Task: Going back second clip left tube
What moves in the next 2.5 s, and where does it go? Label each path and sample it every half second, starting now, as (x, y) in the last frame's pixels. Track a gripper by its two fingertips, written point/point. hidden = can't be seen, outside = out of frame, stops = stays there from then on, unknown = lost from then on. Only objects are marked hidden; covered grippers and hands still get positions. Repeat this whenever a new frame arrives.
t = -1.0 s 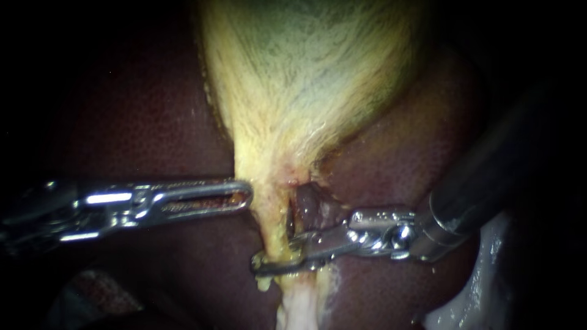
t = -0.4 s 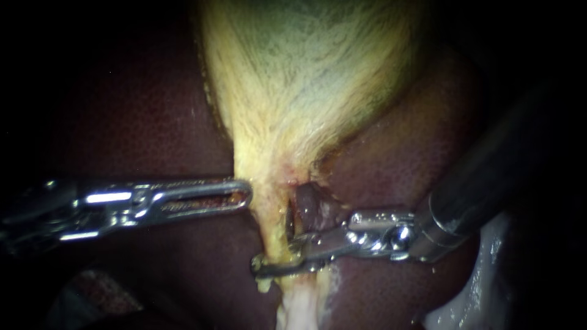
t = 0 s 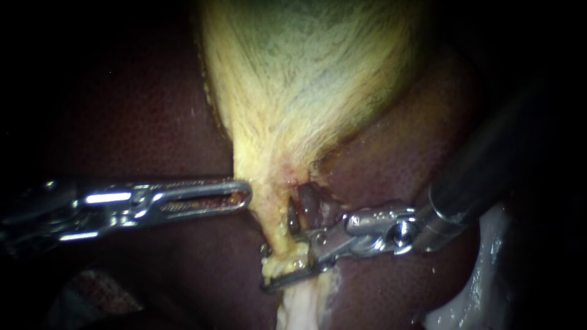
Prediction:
yellowish cystic duct: (274, 225) (274, 225) (274, 225) (275, 225) (282, 225) (292, 225)
left gripper: (250, 192)/(249, 197) (250, 192)/(248, 197) (248, 190)/(246, 196) (250, 187)/(248, 193) (263, 183)/(261, 190) (288, 182)/(285, 188)
right gripper: (264, 248)/(262, 288) (284, 228)/(273, 283) (316, 212)/(315, 265) (347, 203)/(355, 260) (359, 198)/(368, 255) (359, 198)/(368, 256)

